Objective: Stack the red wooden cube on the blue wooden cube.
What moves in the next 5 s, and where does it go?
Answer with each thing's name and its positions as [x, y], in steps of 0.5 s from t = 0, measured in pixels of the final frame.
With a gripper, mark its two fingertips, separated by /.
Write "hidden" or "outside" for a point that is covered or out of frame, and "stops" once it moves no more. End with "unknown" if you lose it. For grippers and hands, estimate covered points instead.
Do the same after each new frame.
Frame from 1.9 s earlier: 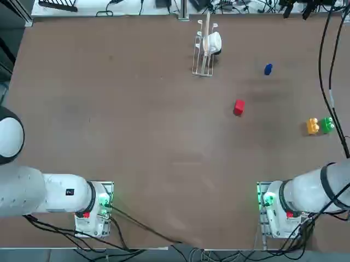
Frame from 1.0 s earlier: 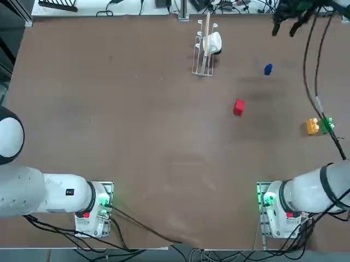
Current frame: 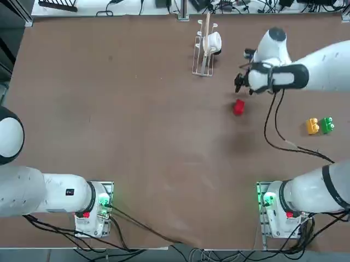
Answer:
red wooden cube: [239, 107] [239, 107] [239, 107] [239, 107] [239, 107] [240, 107] [239, 104] [246, 81] [258, 62] [270, 60] [273, 60]
right gripper: [236, 92]/[250, 95] [236, 97]/[250, 101] [235, 101]/[249, 106] [234, 103]/[248, 109] [234, 105]/[247, 111] [234, 108]/[245, 113] [233, 105]/[244, 110] [240, 84]/[251, 86] [253, 66]/[264, 66] [264, 64]/[276, 63] [267, 63]/[279, 63]

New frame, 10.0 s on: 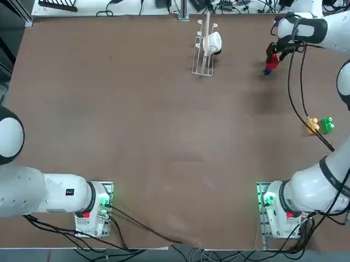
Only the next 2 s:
right gripper: [267, 62]/[281, 61] [276, 41]/[291, 40] [290, 17]/[308, 16] outside outside

